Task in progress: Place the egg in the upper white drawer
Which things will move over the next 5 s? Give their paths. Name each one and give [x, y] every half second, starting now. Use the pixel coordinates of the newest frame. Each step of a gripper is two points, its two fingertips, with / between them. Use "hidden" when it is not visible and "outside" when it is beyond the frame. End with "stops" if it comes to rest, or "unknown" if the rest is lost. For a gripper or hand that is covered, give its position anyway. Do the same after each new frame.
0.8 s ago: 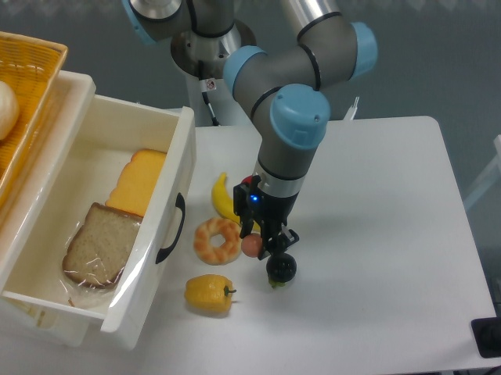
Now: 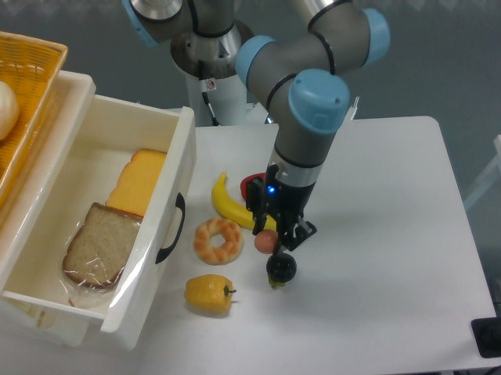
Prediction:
brown egg: [266, 241] [274, 223] [276, 200] [236, 178] [177, 176] [131, 182] [111, 191] [105, 196] [102, 198] [100, 198] [97, 198]
gripper: [268, 249]/[260, 240] [294, 235]/[283, 227] [282, 208]/[270, 202] [254, 183]/[241, 176] [176, 183]/[166, 175] [132, 189]/[125, 179] [116, 200]/[111, 190] [108, 205]/[105, 194] [103, 206]/[100, 195] [104, 206]/[100, 193] [101, 208]/[97, 191]

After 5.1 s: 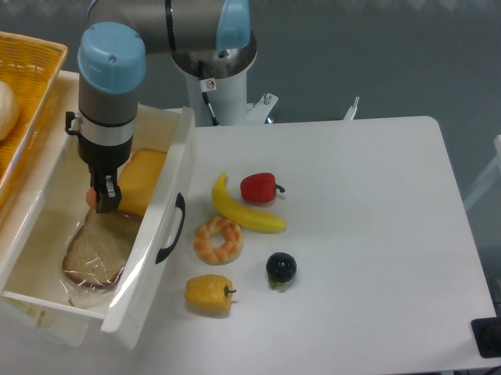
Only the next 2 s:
brown egg: [97, 198] [122, 219] [132, 263] [135, 259] [135, 259]
gripper: [101, 209]/[97, 189] [102, 213]/[96, 184] [103, 216]/[94, 177] [128, 204]/[111, 166] [165, 192]/[125, 162]

